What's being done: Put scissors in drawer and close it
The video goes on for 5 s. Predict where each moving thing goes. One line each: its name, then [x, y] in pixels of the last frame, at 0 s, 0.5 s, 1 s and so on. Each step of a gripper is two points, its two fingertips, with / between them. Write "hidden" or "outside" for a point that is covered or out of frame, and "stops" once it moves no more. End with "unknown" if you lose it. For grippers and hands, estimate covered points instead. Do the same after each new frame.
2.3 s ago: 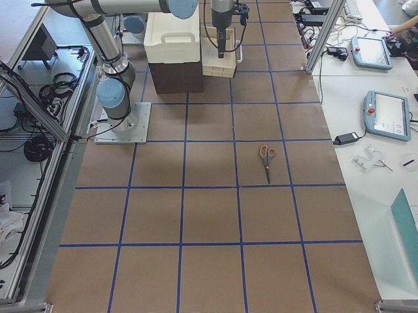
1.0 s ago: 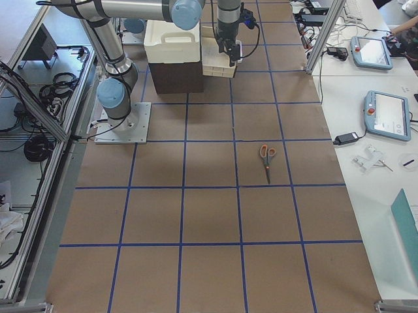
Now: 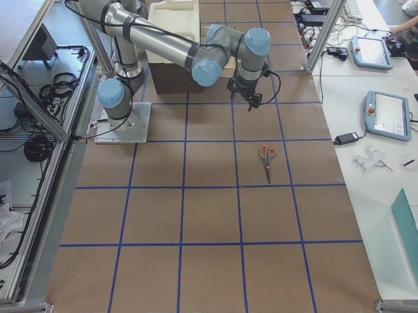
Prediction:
left gripper: [250, 111]/[232, 98] [260, 130]/[241, 121] [267, 145]/[247, 139] [271, 157]/[250, 155] [275, 164]/[253, 163] [277, 163]/[256, 163] [279, 162]/[259, 162] [278, 162]/[259, 162] [278, 163]/[259, 163] [275, 161]/[261, 161] [273, 158]/[264, 158]

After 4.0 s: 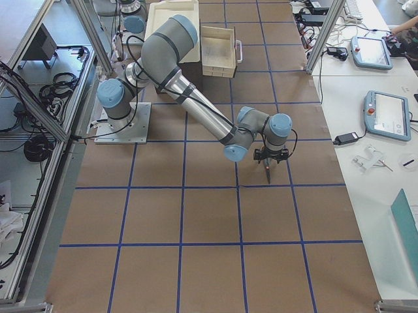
orange-handled scissors: [267, 159] [268, 157] [268, 154] [268, 151] [260, 117] [251, 82] [241, 53] [229, 46] [223, 43] [220, 43] [220, 47]
left gripper: [278, 163]/[259, 163] [276, 161]/[261, 161] [273, 158]/[263, 158] [270, 156]/[266, 156] [262, 120]/[257, 120] [253, 84]/[249, 84] [244, 55]/[239, 55] [231, 47]/[227, 48] [225, 45]/[221, 45] [223, 45]/[218, 45] [225, 43]/[215, 43]

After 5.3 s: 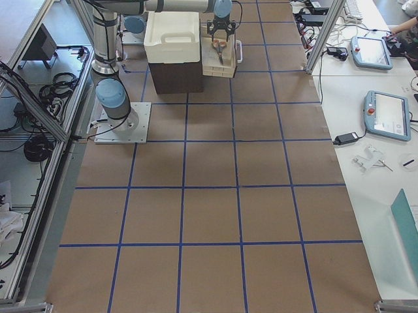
left gripper: [227, 41]/[213, 41] [234, 46]/[224, 42] [241, 51]/[235, 44] [247, 57]/[245, 45] [248, 58]/[245, 46] [242, 58]/[240, 46] [236, 58]/[235, 46] [231, 58]/[230, 46] [230, 57]/[229, 45] stops
right gripper: outside outside outside outside [259, 33]/[257, 24] [256, 42]/[254, 33] [253, 52]/[252, 42] [250, 60]/[249, 50] [247, 61]/[246, 51] [243, 62]/[242, 51] [237, 62]/[237, 51]

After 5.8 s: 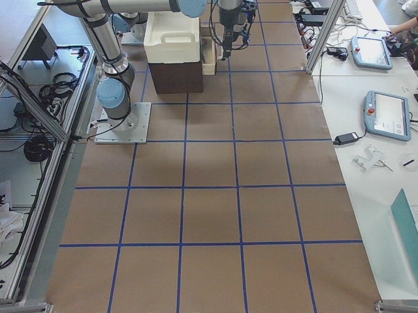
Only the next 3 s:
wooden drawer with white handle: [200, 51] [192, 51] [185, 51] stops
right gripper: [223, 60]/[223, 50] [216, 58]/[216, 49] [210, 56]/[210, 47] outside outside outside outside

